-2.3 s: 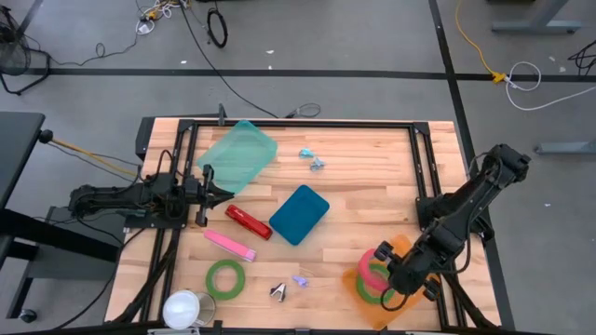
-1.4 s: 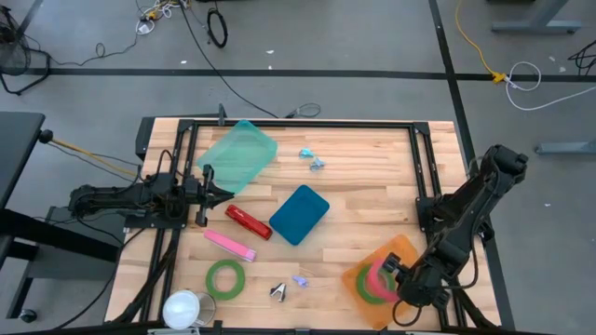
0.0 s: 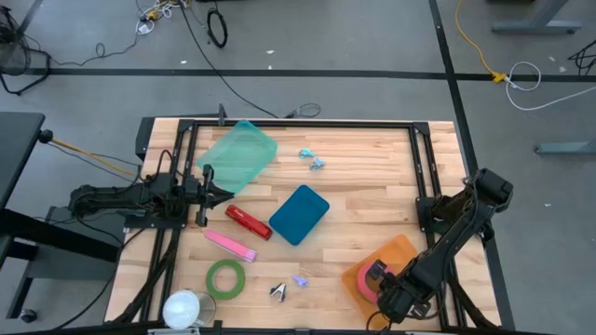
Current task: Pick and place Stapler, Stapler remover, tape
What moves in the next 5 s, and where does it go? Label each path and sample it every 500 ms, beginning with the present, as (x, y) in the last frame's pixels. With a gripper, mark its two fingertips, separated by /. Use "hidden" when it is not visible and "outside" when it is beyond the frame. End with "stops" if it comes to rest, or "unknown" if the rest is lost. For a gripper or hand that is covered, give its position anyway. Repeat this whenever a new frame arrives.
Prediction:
robot's right gripper: (392, 296)/(387, 292) (394, 300)/(390, 296) (393, 301)/(388, 297) (395, 302)/(386, 294) (393, 302)/(382, 290) (375, 282)/(367, 269) (361, 266)/(354, 252) (348, 253)/(344, 239) (333, 211)/(332, 198) (334, 178)/(334, 165) (334, 168)/(333, 156)

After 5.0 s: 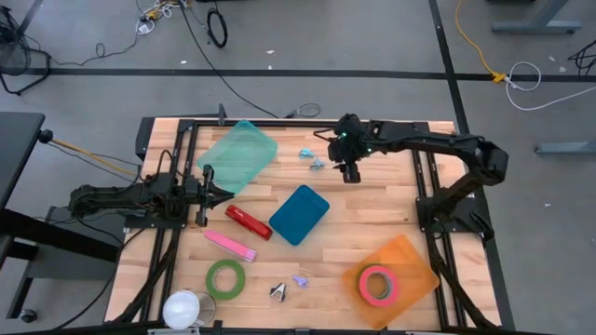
light blue staple remover: (317, 164) (317, 164) (317, 164) (317, 164) (317, 164) (317, 164) (317, 164) (317, 163) (318, 163) (320, 181) (315, 207)
robot's right gripper: (334, 168)/(333, 156) (322, 159)/(321, 148) (324, 167)/(322, 156) (322, 168)/(320, 158) (323, 172)/(321, 162) (321, 170)/(320, 161) (321, 168)/(320, 164) (320, 165)/(320, 162) (321, 162)/(320, 159) (323, 182)/(322, 179) (322, 206)/(320, 202)

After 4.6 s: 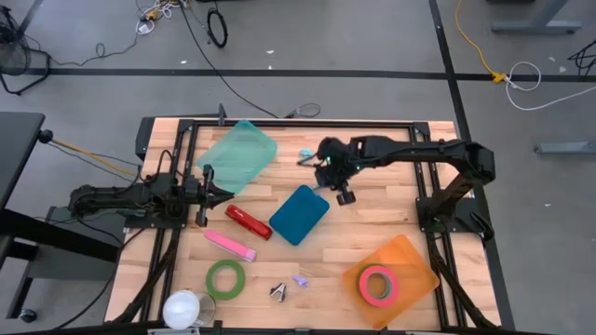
light blue staple remover: (320, 185) (312, 210) (299, 218) (299, 222) (305, 224) stops
robot's right gripper: (325, 188)/(324, 185) (318, 208)/(317, 204) (304, 216)/(303, 213) (304, 218)/(300, 210) (301, 189)/(298, 176) (306, 157)/(306, 145) (308, 153)/(309, 141) (311, 159)/(312, 148) stops

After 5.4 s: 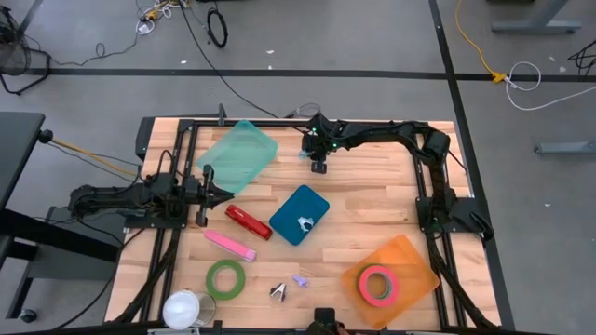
turquoise staple remover: (305, 154) (305, 154) (305, 149) (300, 143) (296, 146) (293, 160) (293, 188) (295, 208) (295, 207) stops
robot's right gripper: (308, 157)/(308, 152) (308, 155)/(308, 153) (308, 151)/(308, 149) (303, 143)/(304, 141) (301, 146)/(302, 143) (296, 160)/(296, 157) (299, 194)/(298, 192) (299, 205)/(298, 203) (300, 207)/(299, 204) (304, 213)/(301, 203) (299, 211)/(296, 202)

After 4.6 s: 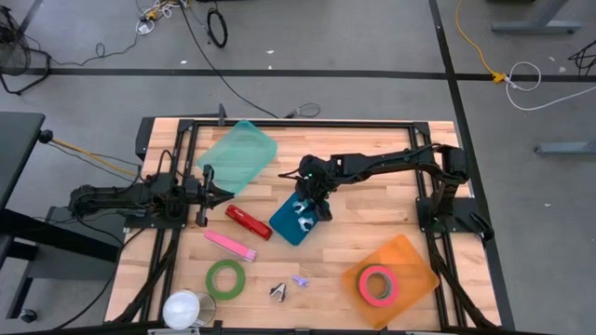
robot's right gripper: (303, 213)/(301, 203) (298, 210)/(296, 201) (293, 195)/(291, 186) (294, 179)/(293, 170) (303, 180)/(303, 171) (315, 174)/(316, 165) (317, 177)/(318, 168) (324, 186)/(325, 177) (324, 185)/(326, 175) (334, 196)/(334, 186) (352, 218)/(351, 208)

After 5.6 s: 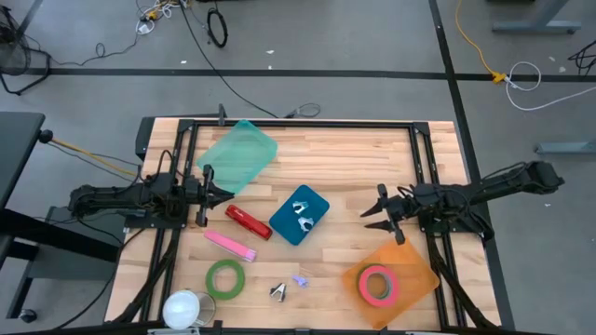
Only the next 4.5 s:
robot's left gripper: (234, 195)/(234, 197) (234, 195)/(234, 197) (234, 195)/(234, 197) (234, 195)/(234, 197) (234, 195)/(234, 197) (234, 181)/(234, 183) (232, 182)/(232, 184) (226, 182)/(226, 184) (229, 177)/(229, 178) (248, 174)/(248, 187)
robot's right gripper: (364, 226)/(361, 217) (368, 223)/(365, 213) (368, 194)/(368, 184) (372, 188)/(373, 178) stops

